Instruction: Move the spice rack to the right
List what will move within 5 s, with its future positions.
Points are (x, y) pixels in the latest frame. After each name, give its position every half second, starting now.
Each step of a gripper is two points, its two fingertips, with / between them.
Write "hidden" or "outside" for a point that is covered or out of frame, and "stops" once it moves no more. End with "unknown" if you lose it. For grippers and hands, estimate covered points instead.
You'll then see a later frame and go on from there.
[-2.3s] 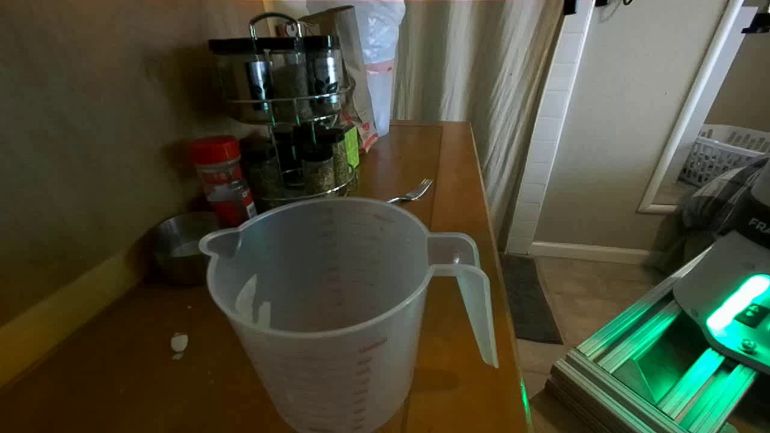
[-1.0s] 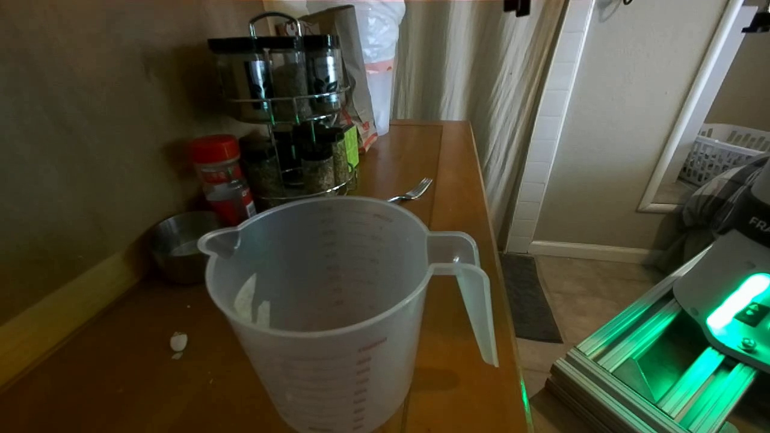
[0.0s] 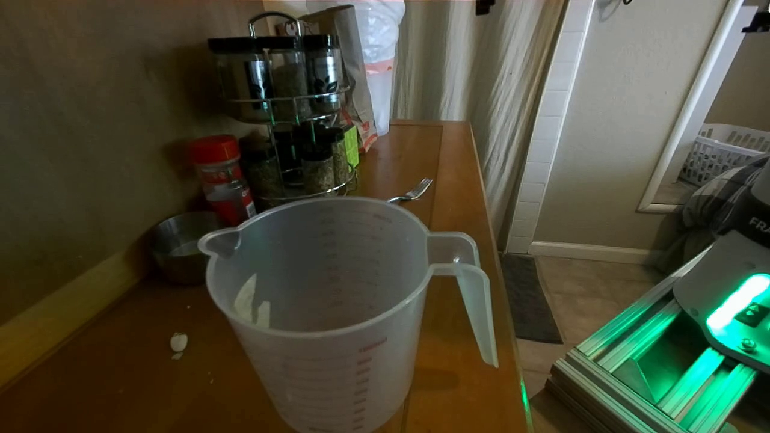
black robot gripper: (481, 14)/(490, 6) (403, 10)/(410, 3) (334, 6)/(340, 1) outside outside (290, 16)/(306, 8) (282, 25)/(294, 17) (275, 34)/(282, 27) (271, 31)/(276, 26) (272, 25)/(275, 22) (279, 24)/(283, 21)

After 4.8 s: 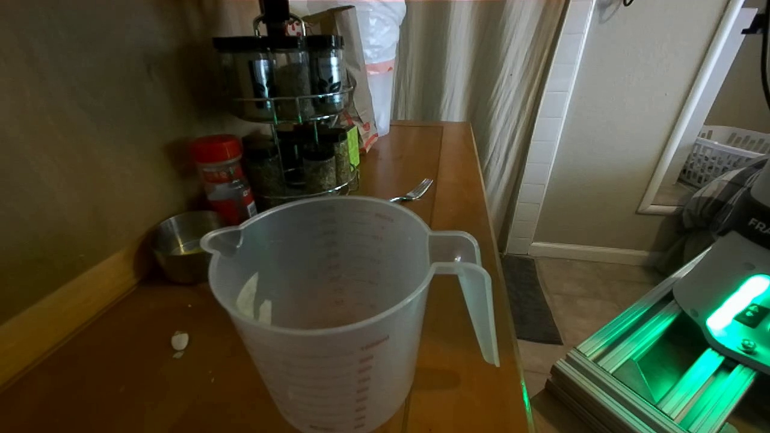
two-tier wire spice rack: (294, 117) (297, 117) (301, 111) (305, 92) (307, 72) (317, 79) (336, 75) (363, 33) (390, 24) (415, 33) (440, 42)
black robot gripper: (276, 25)/(279, 22) (285, 23)/(288, 19) (289, 15)/(292, 12) outside outside outside outside outside outside outside outside

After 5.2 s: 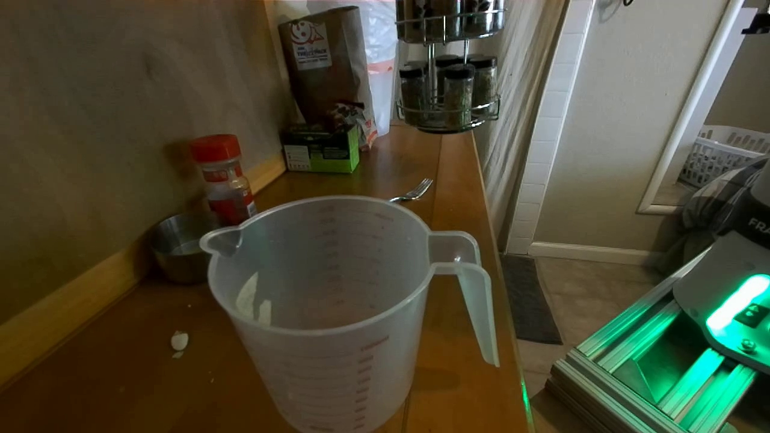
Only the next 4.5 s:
two-tier wire spice rack: (450, 46) (454, 74) (454, 79) (447, 81) (436, 85) (427, 88) stops
black robot gripper: outside outside (451, 8)/(455, 5) (442, 13)/(446, 11) (431, 21)/(435, 18) (421, 28)/(427, 25) (420, 33)/(430, 27) (422, 36)/(433, 28) (422, 33)/(434, 27) (413, 15)/(432, 18)

